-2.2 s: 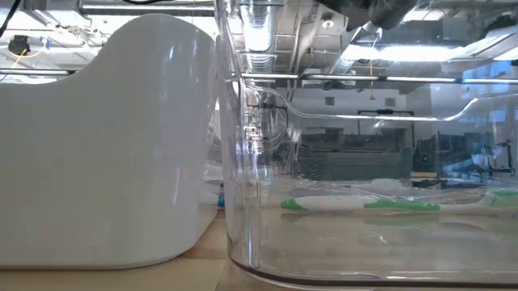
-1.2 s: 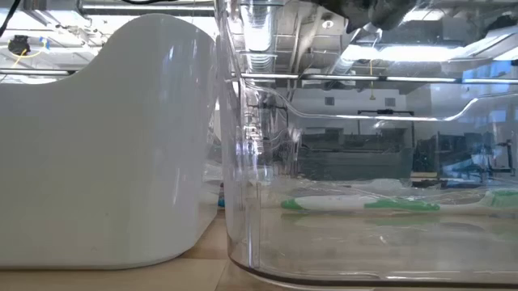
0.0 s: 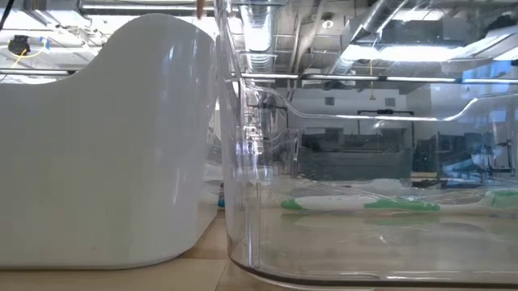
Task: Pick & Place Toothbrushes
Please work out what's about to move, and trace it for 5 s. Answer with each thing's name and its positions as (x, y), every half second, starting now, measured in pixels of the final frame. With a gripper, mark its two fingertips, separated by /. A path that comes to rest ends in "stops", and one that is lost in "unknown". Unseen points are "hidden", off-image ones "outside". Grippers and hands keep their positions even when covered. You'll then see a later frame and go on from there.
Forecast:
orange toothbrush in clear wrapper: (200, 2) hidden hidden (58, 19) (50, 21) (47, 30) (50, 39) (51, 44) (49, 50) (69, 80) (89, 109)
robot's left gripper: outside outside outside (66, 22)/(60, 18) (55, 29)/(45, 24) (55, 40)/(46, 35) (39, 77)/(29, 72) (45, 71)/(34, 66) (41, 76)/(30, 70) (72, 115)/(64, 112) (65, 143)/(57, 142)
robot's right gripper: outside outside outside/(286, 10) (291, 12)/(290, 24) (291, 16)/(291, 27) (292, 19)/(292, 30) (293, 20)/(292, 30) (294, 26)/(295, 36) stops

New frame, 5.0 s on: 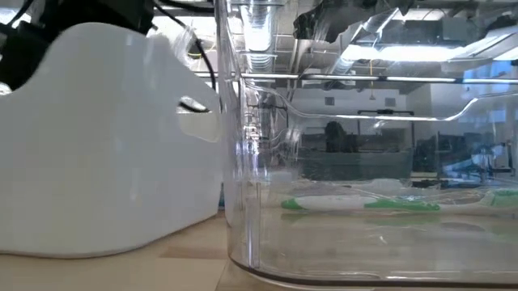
robot's left gripper: (65, 143)/(57, 142) (74, 146)/(61, 143) (90, 148)/(61, 143) (100, 117)/(76, 111) (177, 79)/(177, 79) (152, 135)/(152, 135) (118, 134)/(118, 134) (89, 129)/(89, 129) (150, 66)/(150, 66) outside outside
robot's right gripper: (294, 26)/(294, 35) (294, 26)/(294, 35) (294, 26)/(294, 35) (294, 26)/(295, 36) (295, 27)/(295, 36) (295, 27)/(295, 37) (295, 27)/(295, 37) (295, 27)/(295, 37) (295, 28)/(295, 38) (295, 26)/(294, 35) (288, 2)/(289, 14)

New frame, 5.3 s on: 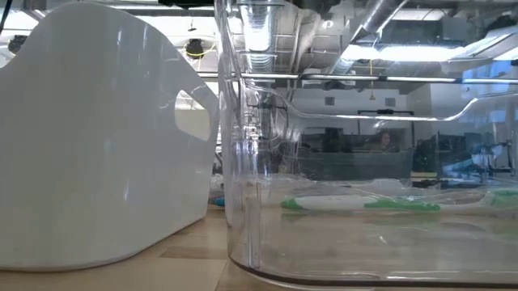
robot's right gripper: outside outside outside outside outside outside outside outside (329, 63)/(321, 76) (336, 90)/(321, 100) (320, 135)/(308, 138)

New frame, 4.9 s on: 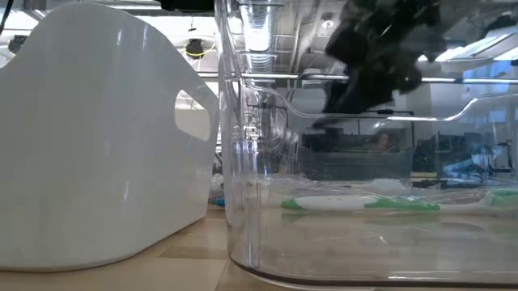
robot's left gripper: (234, 8)/(234, 8) (234, 8)/(234, 8) (232, 9)/(232, 9) (230, 2)/(230, 2) (231, 1)/(230, 1) outside outside outside outside (232, 25)/(232, 25) (229, 53)/(229, 53)
robot's right gripper: (325, 122)/(313, 126) (316, 161)/(303, 165) (312, 170)/(304, 172) (312, 172)/(308, 174) (307, 170)/(302, 171) (305, 172)/(301, 173) (311, 186)/(306, 186) (311, 186)/(307, 187) (311, 186)/(307, 186) (309, 166)/(301, 169) (295, 132)/(286, 140)

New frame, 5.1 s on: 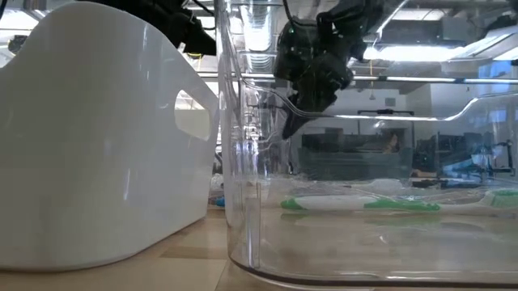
robot's left gripper: (229, 54)/(229, 54) (232, 52)/(232, 52) (232, 47)/(232, 47) (230, 35)/(230, 35) (230, 34)/(230, 34) (231, 35)/(230, 35) (221, 73)/(221, 73) (196, 117)/(196, 117) (183, 168)/(183, 169) (203, 168)/(199, 171) (205, 179)/(197, 187)
robot's right gripper: (293, 130)/(285, 137) (282, 65)/(272, 74) (287, 57)/(278, 64) (289, 53)/(282, 59) (290, 51)/(283, 57) (290, 51)/(283, 57) (295, 64)/(288, 70) (295, 72)/(288, 78) (298, 69)/(290, 76) (306, 78)/(297, 84) (304, 79)/(296, 85)

